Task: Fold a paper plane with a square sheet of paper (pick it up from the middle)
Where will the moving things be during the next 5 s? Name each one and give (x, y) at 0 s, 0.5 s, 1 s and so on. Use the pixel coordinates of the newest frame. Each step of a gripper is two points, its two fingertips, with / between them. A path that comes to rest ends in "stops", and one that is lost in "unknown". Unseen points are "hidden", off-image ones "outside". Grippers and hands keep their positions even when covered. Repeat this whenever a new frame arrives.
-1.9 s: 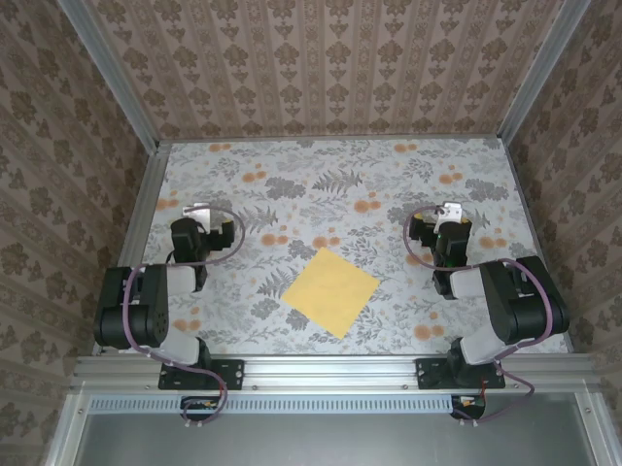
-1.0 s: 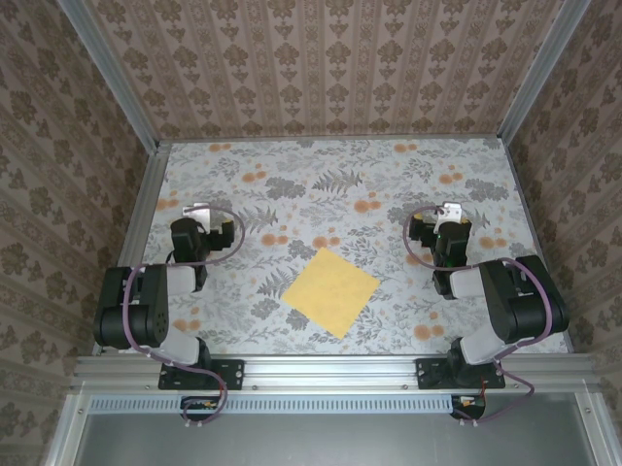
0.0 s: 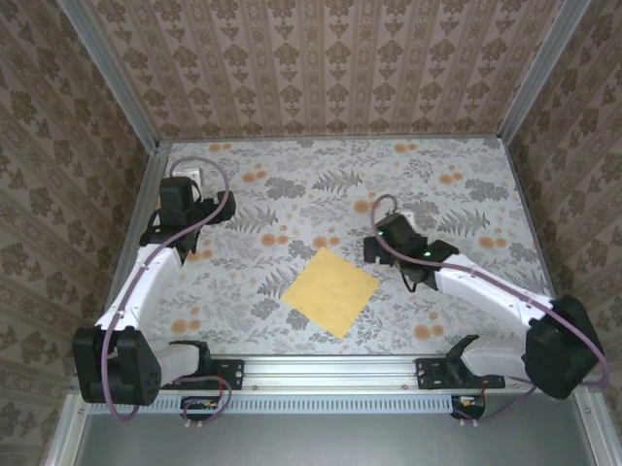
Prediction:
yellow square paper sheet: (330, 291) (330, 291) (335, 273) (344, 260) (353, 247) (353, 247) (353, 247) (348, 246) (334, 241) (320, 240) (324, 249)
robot's left gripper: (190, 203)/(225, 197) (191, 209)/(226, 203) (191, 210)/(225, 204) (193, 216)/(227, 208) (200, 220)/(233, 211) (203, 222)/(235, 212) (204, 222)/(235, 212) (204, 223)/(235, 213) (223, 226)/(249, 218) (279, 232)/(292, 229) (297, 239)/(304, 237)
robot's right gripper: (372, 245)/(408, 245) (336, 277)/(366, 260) (340, 260)/(371, 247) (362, 234)/(394, 233) (340, 240)/(372, 236) (335, 246)/(366, 238) (336, 249)/(366, 242) (338, 247)/(364, 242) (321, 238)/(330, 239) (319, 238)/(325, 241) (327, 247)/(333, 249)

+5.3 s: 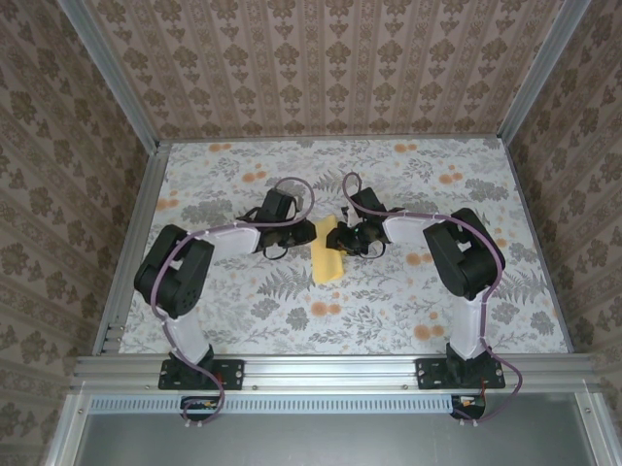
robot's right gripper: (327, 247)/(333, 249) (326, 246)/(334, 250) (330, 248)/(345, 251) stops

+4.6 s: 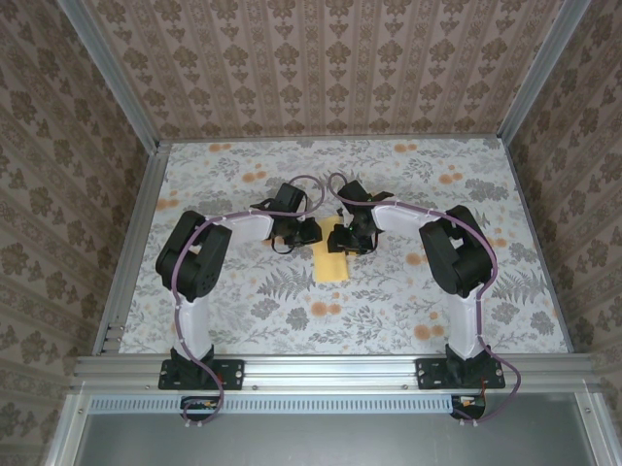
robot's right gripper: (333, 252)/(346, 254) (334, 253)/(346, 254) (334, 252)/(346, 254) (337, 243)/(354, 245) (327, 240)/(334, 241) (329, 246)/(336, 249) (329, 247)/(336, 250) (331, 250)/(337, 252) (333, 260)/(338, 263) (336, 268)/(340, 270) (340, 277)/(341, 278)

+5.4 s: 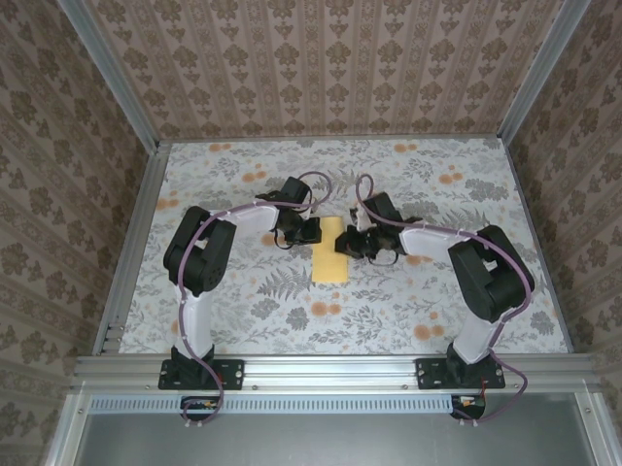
robot's left gripper: (316, 242)/(317, 241) (316, 242)/(317, 241) (316, 242)/(317, 241) (315, 241)/(316, 241) (315, 241)/(316, 241) (315, 241)/(316, 241) (302, 250)/(304, 249) (311, 237)/(314, 237) (322, 232)/(325, 232) stops
robot's right gripper: (335, 251)/(336, 251) (337, 239)/(339, 240) (338, 231)/(339, 232) (338, 227)/(340, 228) (337, 219)/(339, 220) (341, 218)/(343, 220) (328, 251)/(331, 252) (330, 263)/(332, 264) (330, 263)/(332, 264) (331, 259)/(334, 260) (327, 246)/(329, 247)

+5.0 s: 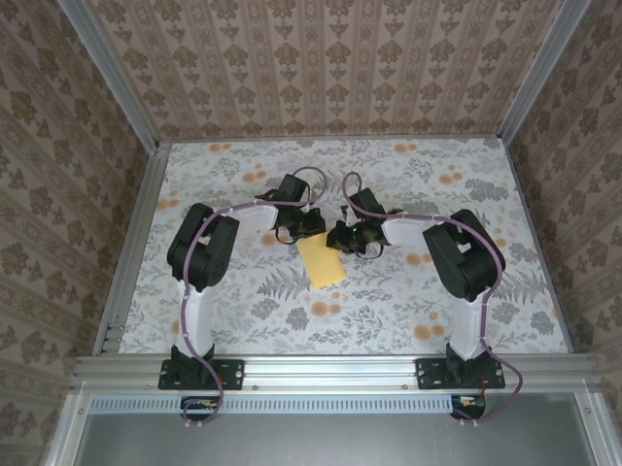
yellow square paper sheet: (318, 255) (318, 255) (318, 255) (318, 255) (318, 255) (318, 254) (321, 252) (327, 253) (332, 253) (338, 253) (338, 253)
robot's left gripper: (321, 231)/(323, 231) (324, 232)/(328, 231) (324, 233)/(325, 232) (324, 232)/(325, 232) (318, 229)/(325, 227) (259, 214)/(272, 207) (259, 236)/(277, 228) (303, 248)/(314, 246) (330, 268)/(332, 267) (329, 273)/(330, 273) (329, 273)/(329, 273)
robot's right gripper: (327, 246)/(329, 247) (327, 247)/(329, 248) (328, 251)/(330, 252) (337, 270)/(339, 271) (339, 265)/(342, 266) (306, 235)/(309, 235) (322, 234)/(325, 234) (353, 244)/(358, 245) (347, 251)/(347, 251) stops

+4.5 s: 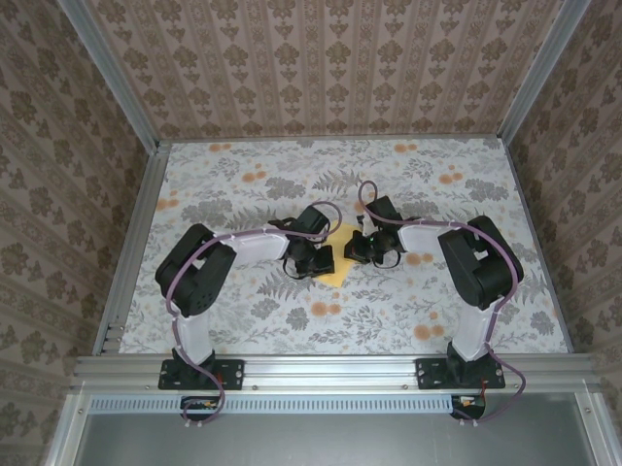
robot's left gripper: (329, 273)/(330, 273) (329, 273)/(329, 273) (329, 272)/(330, 272) (330, 272)/(330, 272) (330, 272)/(330, 272) (330, 272)/(330, 272) (326, 264)/(335, 262) (299, 262)/(315, 256) (304, 268)/(322, 260) (307, 274)/(327, 266) (312, 274)/(330, 267)
robot's right gripper: (345, 257)/(345, 257) (345, 254)/(345, 254) (348, 248)/(348, 248) (353, 235)/(353, 235) (354, 227)/(354, 227) (356, 220)/(356, 220) (359, 218)/(361, 219) (342, 236)/(348, 238) stops

